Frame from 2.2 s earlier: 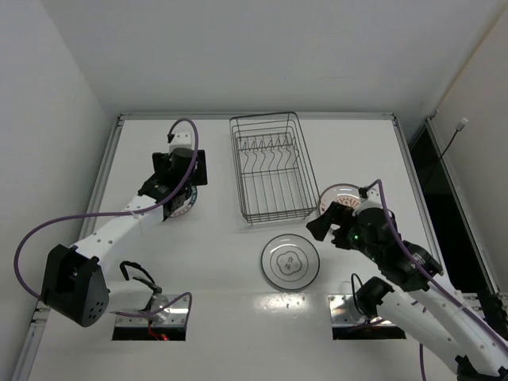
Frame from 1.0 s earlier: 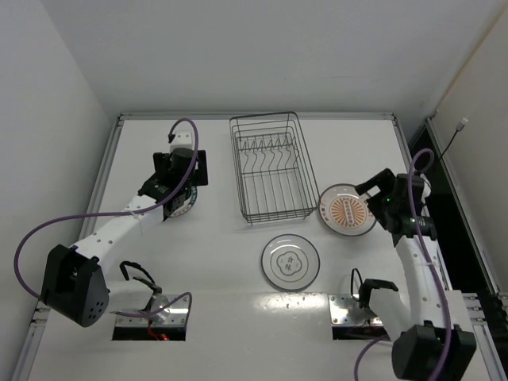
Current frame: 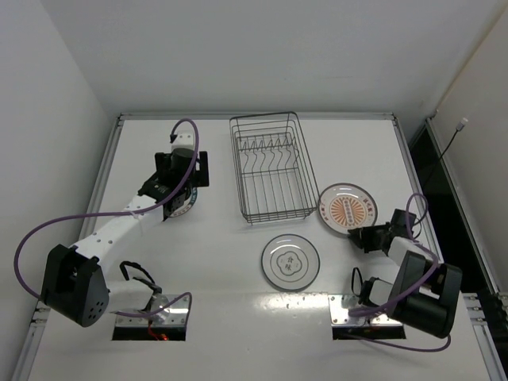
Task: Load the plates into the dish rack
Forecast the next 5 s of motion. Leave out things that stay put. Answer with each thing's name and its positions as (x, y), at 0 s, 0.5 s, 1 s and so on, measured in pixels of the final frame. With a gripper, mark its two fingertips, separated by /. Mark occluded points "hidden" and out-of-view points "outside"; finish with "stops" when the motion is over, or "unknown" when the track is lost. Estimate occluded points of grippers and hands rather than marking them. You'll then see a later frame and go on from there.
orange sunburst plate: (348, 209) (365, 165) (315, 133) hidden hidden hidden (292, 141) stops
white plate with thin dark rim: (291, 262) (291, 262) (291, 262) (291, 262) (291, 262) (291, 262) (291, 262) (290, 262) (289, 261) (292, 251) (302, 204)
right gripper: (349, 230)/(351, 236) (371, 184)/(374, 189) (322, 144)/(324, 149) (303, 145)/(307, 148) (287, 145)/(293, 147) (287, 142)/(307, 143) (295, 172)/(320, 174) (311, 249)/(326, 256) (307, 262)/(318, 270) (315, 255)/(319, 260) (323, 209)/(326, 213)

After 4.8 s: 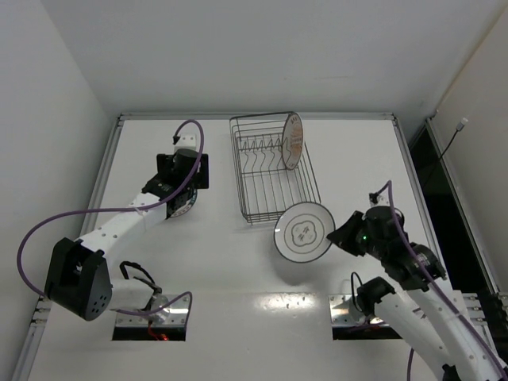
white plate with thin dark rim: (304, 232) (297, 139) hidden hidden hidden (286, 142) stops
plate with green patterned rim: (174, 195) (174, 195) (174, 195) (174, 195) (174, 195) (174, 195) (174, 195) (172, 195) (170, 192) (180, 165) (221, 107)
left gripper: (160, 183)/(205, 187) (160, 183)/(205, 187) (160, 183)/(205, 187) (160, 183)/(205, 187) (160, 183)/(205, 187) (160, 183)/(205, 187) (167, 187)/(206, 192) (185, 193)/(193, 203) (184, 190)/(188, 193) (183, 160)/(189, 162) (219, 102)/(219, 111)
right gripper: (328, 236)/(332, 240) (311, 147)/(314, 152) (277, 128)/(282, 130) (268, 138)/(273, 138) (270, 145)/(276, 144) (274, 145)/(281, 143) (290, 151)/(316, 148) (314, 192)/(329, 196) (327, 197)/(340, 210) (336, 207)/(351, 225) (338, 224)/(357, 244)

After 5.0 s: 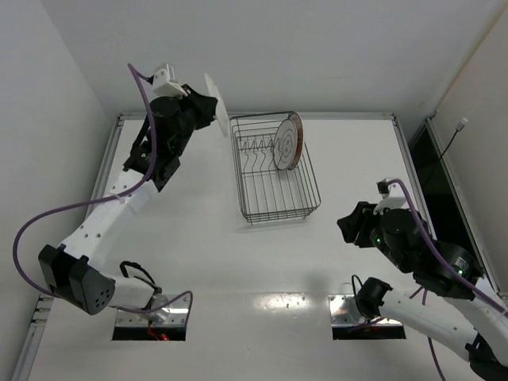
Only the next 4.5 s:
plate with green patterned rim: (217, 105) (259, 129) (273, 137) (275, 138) (275, 132) (274, 131) (271, 141) (274, 143) stops
left gripper: (214, 100)/(215, 110) (257, 121)/(255, 128) (270, 129)/(269, 135) (273, 129)/(271, 136) (273, 125)/(271, 131) (272, 125)/(271, 131) (270, 133)/(268, 140) (273, 136)/(284, 142) (249, 153)/(277, 162) (189, 196)/(235, 208)
right gripper: (338, 223)/(356, 243) (339, 236)/(359, 256) (342, 242)/(362, 263) (343, 244)/(364, 264) (344, 244)/(364, 265) (344, 245)/(364, 265) (342, 246)/(363, 267) (346, 247)/(369, 268) (345, 245)/(371, 268) (329, 241)/(360, 261)

